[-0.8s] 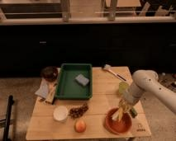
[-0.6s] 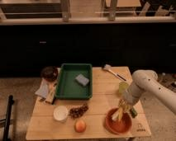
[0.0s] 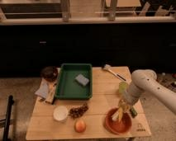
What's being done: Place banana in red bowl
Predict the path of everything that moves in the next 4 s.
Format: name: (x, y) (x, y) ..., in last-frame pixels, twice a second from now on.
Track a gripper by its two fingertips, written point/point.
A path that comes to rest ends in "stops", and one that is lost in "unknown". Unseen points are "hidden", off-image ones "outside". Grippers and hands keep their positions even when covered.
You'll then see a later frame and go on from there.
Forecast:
yellow banana: (119, 114) (119, 114) (119, 115) (119, 115) (119, 115) (119, 115) (120, 116) (120, 117) (121, 118)
robot gripper: (114, 118)/(120, 120) (115, 118)/(120, 120) (115, 119)/(121, 121) (115, 119)/(121, 121) (115, 119)/(122, 122) (116, 119)/(122, 122) (116, 120)/(122, 122) (116, 119)/(123, 122) (115, 114)/(126, 120)

